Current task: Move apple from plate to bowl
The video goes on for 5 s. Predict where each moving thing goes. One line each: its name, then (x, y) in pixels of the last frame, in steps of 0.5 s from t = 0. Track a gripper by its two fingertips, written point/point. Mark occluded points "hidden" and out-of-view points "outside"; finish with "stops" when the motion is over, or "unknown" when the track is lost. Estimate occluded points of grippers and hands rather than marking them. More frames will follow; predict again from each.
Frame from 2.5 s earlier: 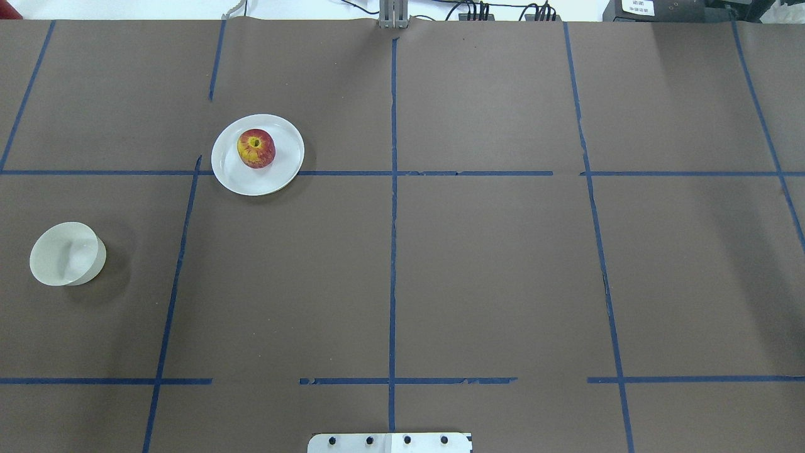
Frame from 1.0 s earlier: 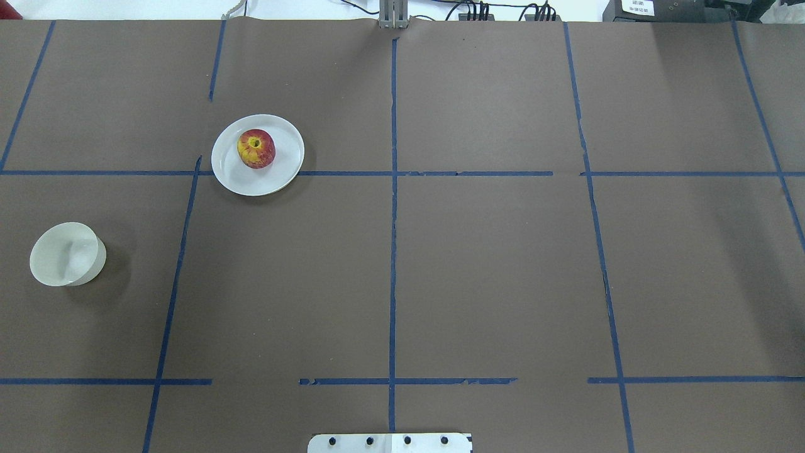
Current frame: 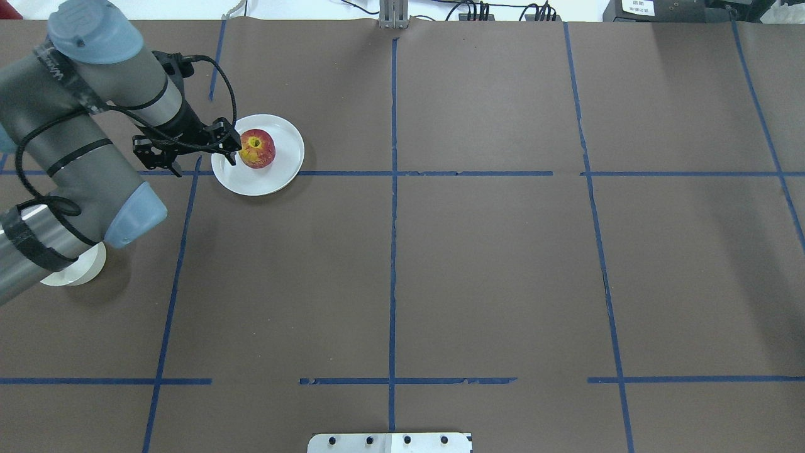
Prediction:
red and yellow apple: (257, 148) (257, 148) (257, 148) (257, 148) (257, 148) (254, 146) (246, 139) (210, 147) (110, 201) (47, 245) (58, 243)
robot's left gripper: (182, 170)/(231, 160) (214, 155)/(260, 145) (224, 144)/(269, 136) (227, 143)/(271, 136) (231, 145)/(275, 138) (237, 151)/(279, 145) (243, 151)/(276, 145) (190, 152)/(228, 145) (92, 203)/(133, 199) (26, 250)/(64, 247) (46, 242)/(84, 239)

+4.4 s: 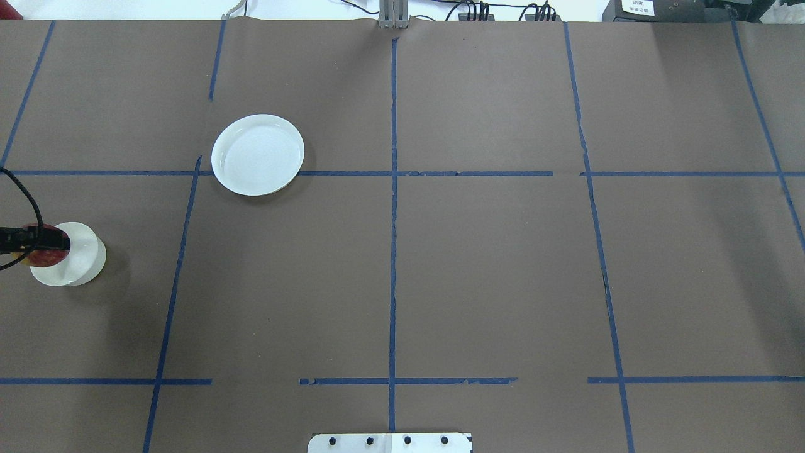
red and yellow apple: (44, 245) (57, 243) (60, 244) (61, 247) (66, 249) stops
robot's left gripper: (29, 246)/(67, 243) (44, 243)/(82, 240) (45, 245)/(83, 242) (46, 248)/(84, 245) (43, 249)/(87, 245) (30, 246)/(78, 243) outside outside outside outside outside

